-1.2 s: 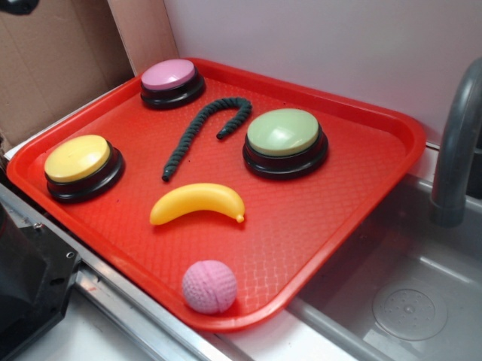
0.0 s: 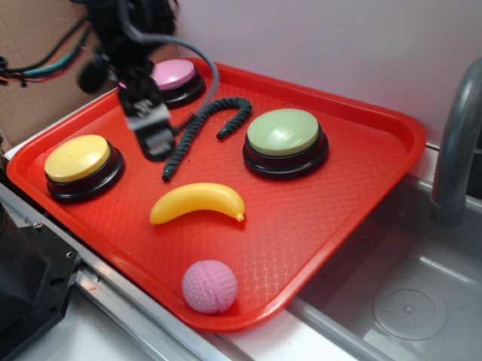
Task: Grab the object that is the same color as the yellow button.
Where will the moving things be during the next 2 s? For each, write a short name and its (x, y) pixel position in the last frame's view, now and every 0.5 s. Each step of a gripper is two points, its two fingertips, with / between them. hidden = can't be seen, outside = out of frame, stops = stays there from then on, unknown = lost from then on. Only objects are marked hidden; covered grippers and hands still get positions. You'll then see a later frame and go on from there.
yellow toy banana: (197, 201) (199, 200) (191, 187) (161, 139) (124, 74)
robot's right gripper: (145, 107)/(162, 145) (211, 163)/(220, 205) (220, 179)/(224, 214) (181, 132)/(190, 153) (101, 30)/(124, 38)

